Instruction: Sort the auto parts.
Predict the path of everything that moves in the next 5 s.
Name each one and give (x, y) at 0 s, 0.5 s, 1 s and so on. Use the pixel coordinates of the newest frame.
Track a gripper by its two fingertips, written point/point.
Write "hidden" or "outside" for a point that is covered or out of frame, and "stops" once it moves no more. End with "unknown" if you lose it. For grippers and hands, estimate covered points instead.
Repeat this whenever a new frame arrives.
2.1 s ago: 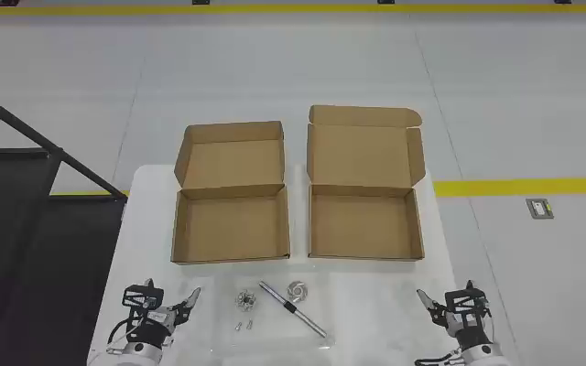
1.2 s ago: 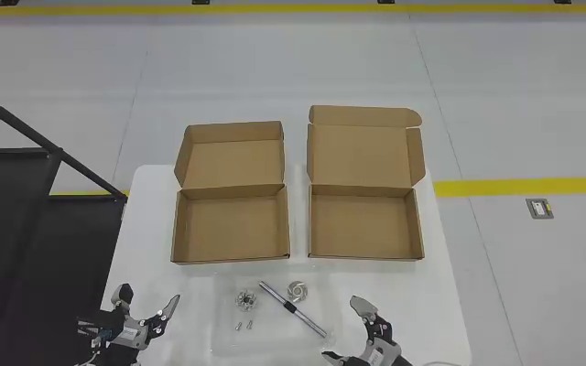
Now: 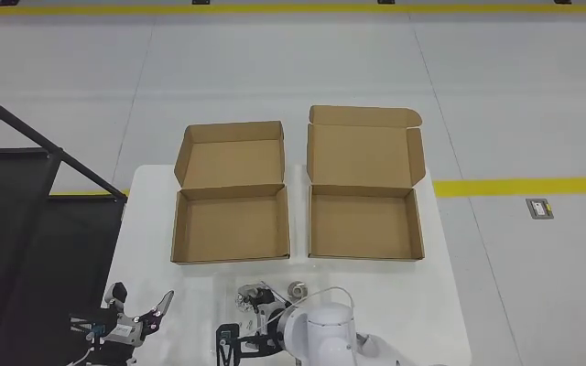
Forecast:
ribbed round metal hub: (245, 299) (245, 299) (241, 300) (232, 302) (242, 305) hidden hidden hidden hidden (341, 209) (341, 209)
robot's right gripper: (248, 348)/(246, 282) (246, 336)/(243, 276) (246, 324)/(243, 278) (233, 320)/(229, 297) (245, 316)/(243, 292) (284, 230)/(299, 212) (326, 212)/(340, 199) (327, 216)/(351, 196) (303, 234)/(337, 194) (283, 324)/(293, 263) (283, 323)/(292, 263)

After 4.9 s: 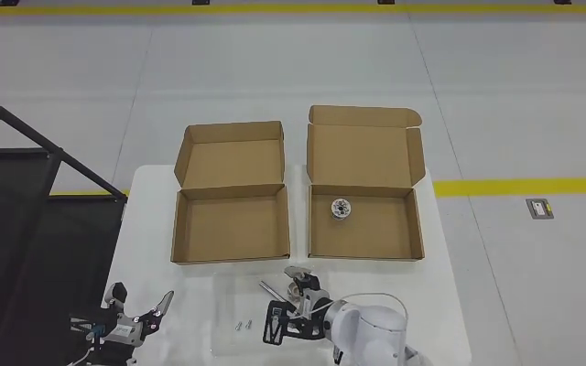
round metal flange: (297, 291) (297, 291) (297, 291) (297, 291) (297, 291) (297, 291) (297, 291) (289, 288) (270, 281) (269, 265) (350, 221)
robot's right gripper: (282, 324)/(292, 263) (284, 317)/(290, 267) (283, 314)/(286, 288) (284, 318)/(285, 299) (288, 306)/(293, 282) (293, 300)/(299, 276) (295, 299)/(300, 280) (286, 290)/(288, 283) (270, 286)/(272, 278) (270, 270)/(273, 261) (348, 224)/(354, 219)

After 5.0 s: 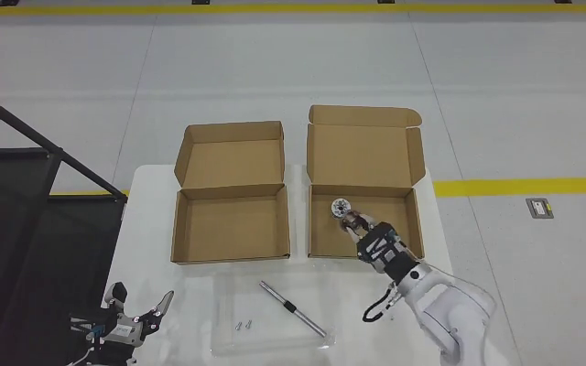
round metal flange: (350, 221) (367, 218) stops
robot's left gripper: (114, 284)/(175, 294) (114, 284)/(175, 294) (114, 284)/(175, 294) (114, 284)/(175, 294) (148, 270)/(208, 308) (195, 267)/(241, 319) (255, 272)/(264, 336) (260, 275)/(263, 338) (272, 271)/(261, 328) (286, 267)/(270, 321) (297, 275)/(277, 322)
robot's right gripper: (348, 224)/(354, 219) (366, 218)/(371, 216) (368, 221)/(374, 219) (349, 219)/(383, 205) (319, 301)/(345, 226) (324, 347)/(342, 257) (324, 347)/(342, 257) (324, 347)/(342, 257) (324, 347)/(342, 257) (353, 283)/(391, 209) (373, 263)/(421, 199)

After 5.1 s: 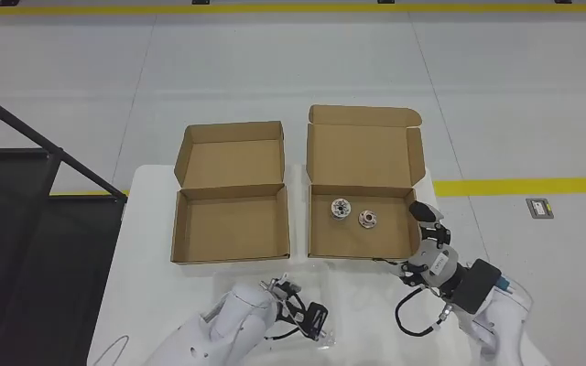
metal shaft with black band: (293, 309) (293, 309) (293, 309) (293, 309) (294, 307) (296, 299) (276, 279) (244, 261) (233, 249) (221, 231) hidden
robot's left gripper: (297, 278)/(278, 320) (297, 289)/(283, 320) (295, 291)/(281, 321) (295, 295)/(285, 317) (291, 302)/(287, 310) (298, 301)/(297, 303) (283, 279)/(282, 280) (238, 256)/(238, 258) (228, 242)/(228, 243) (214, 225)/(214, 226) (212, 227)/(211, 228)

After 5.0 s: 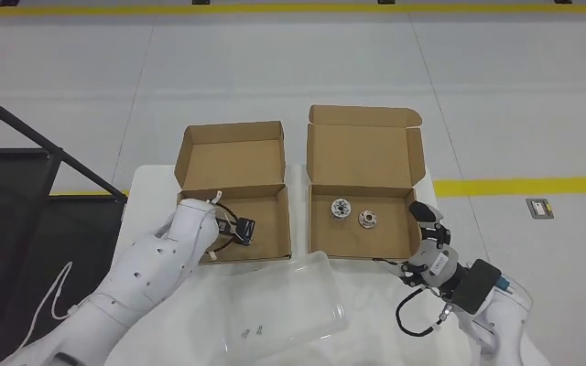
robot's left gripper: (212, 227)/(211, 228) (230, 222)/(229, 224) (232, 224)/(231, 228) (244, 192)/(235, 237) (262, 226)/(252, 283) (262, 237)/(255, 297) (281, 283)/(268, 346) (273, 276)/(262, 336) (272, 289)/(263, 334) (271, 305)/(262, 340) (267, 313)/(258, 345)

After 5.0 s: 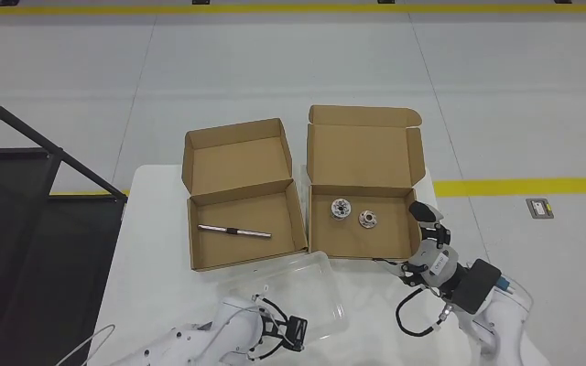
robot's left gripper: (267, 313)/(258, 345) (264, 313)/(256, 343) (266, 311)/(256, 345) (265, 317)/(259, 338) (276, 303)/(275, 304) (263, 252)/(263, 254) (229, 246)/(230, 248) (232, 236)/(233, 237) (233, 222)/(234, 224) (241, 216)/(243, 218) (237, 201)/(255, 227)

